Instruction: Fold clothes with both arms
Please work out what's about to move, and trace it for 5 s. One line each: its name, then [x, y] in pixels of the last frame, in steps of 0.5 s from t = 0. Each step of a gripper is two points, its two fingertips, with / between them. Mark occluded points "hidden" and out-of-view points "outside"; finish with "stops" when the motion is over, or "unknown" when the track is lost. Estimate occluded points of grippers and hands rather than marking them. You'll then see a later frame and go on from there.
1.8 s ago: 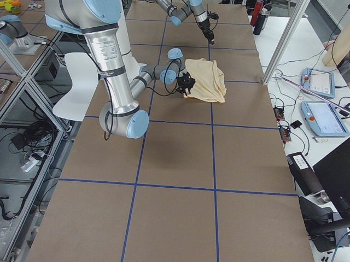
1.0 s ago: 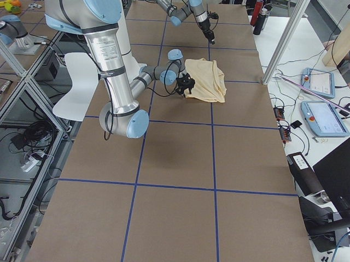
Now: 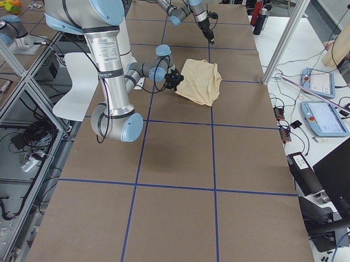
pale yellow shirt: [200, 82] [190, 84] [180, 87] [172, 88] [172, 88] [172, 88] [173, 88] [178, 86] [185, 83] [192, 81] [196, 79]
robot's left gripper: [211, 44]/[213, 45] [208, 42]/[210, 43] [201, 44]/[203, 45] [185, 56]/[187, 57] [177, 63]/[179, 65] [174, 66]/[176, 68] [177, 67]/[177, 67] [191, 62]/[191, 62] [212, 63]/[212, 63] [218, 58]/[219, 61] [211, 48]/[211, 50]
robot's right gripper: [176, 90]/[175, 91] [152, 86]/[152, 87] [142, 82]/[138, 84] [158, 73]/[147, 80] [185, 75]/[174, 82] [191, 77]/[179, 84] [191, 78]/[179, 85] [191, 79]/[180, 86] [192, 80]/[180, 88] [194, 78]/[183, 86] [194, 77]/[183, 84]

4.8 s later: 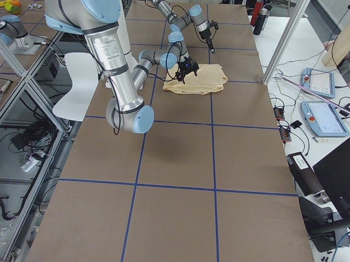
robot's left gripper: [214, 52]/[214, 55] [209, 45]/[209, 47] [208, 44]/[209, 47] [208, 44]/[209, 46] [208, 44]/[209, 47] [208, 45]/[209, 47] [208, 44]/[208, 46] [207, 44]/[208, 46] [206, 44]/[207, 46] [194, 48]/[197, 48] [178, 56]/[181, 57]
robot's right gripper: [195, 76]/[184, 84] [190, 78]/[179, 84] [180, 79]/[169, 85] [178, 82]/[167, 88] [177, 81]/[167, 87] [176, 83]/[165, 88] [175, 84]/[165, 89] [171, 86]/[170, 87] [170, 84]/[170, 84] stops

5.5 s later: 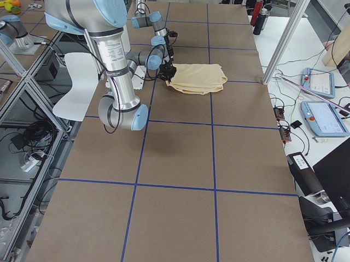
pale yellow shirt: [197, 79] [197, 79] [197, 79] [197, 78] [193, 77] [188, 75] [191, 76] [194, 76] [196, 76] stops
robot's left gripper: [170, 61]/[173, 61] [168, 63]/[171, 64] [168, 65]/[170, 65] [169, 65]/[169, 65] [163, 59]/[163, 59] [162, 51]/[162, 51] [179, 50]/[179, 50] [191, 51]/[191, 51] [204, 54]/[204, 54] [214, 53]/[218, 54] [211, 51]/[216, 52]
robot's right gripper: [170, 83]/[170, 83] [170, 82]/[170, 83] [170, 82]/[170, 83] [170, 82]/[170, 83] [169, 80]/[168, 81] [170, 73]/[169, 74] [184, 73]/[184, 74] [195, 76]/[195, 77] [205, 78]/[205, 78] [225, 75]/[217, 80] [229, 77]/[218, 83]

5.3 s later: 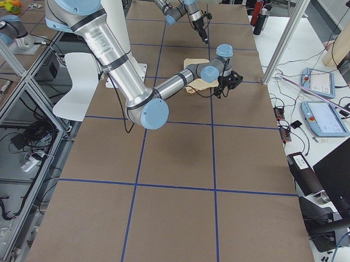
robot's left gripper: [205, 43]/[208, 45] [200, 25]/[198, 29] [206, 2]/[201, 8] outside outside outside outside outside outside stops
robot's right gripper: [229, 88]/[219, 97] [227, 116]/[222, 128] [220, 149]/[220, 167] [204, 170]/[210, 189] [197, 176]/[204, 196] [196, 174]/[203, 194] [194, 169]/[200, 189] [195, 167]/[199, 187] [195, 165]/[198, 185] stops

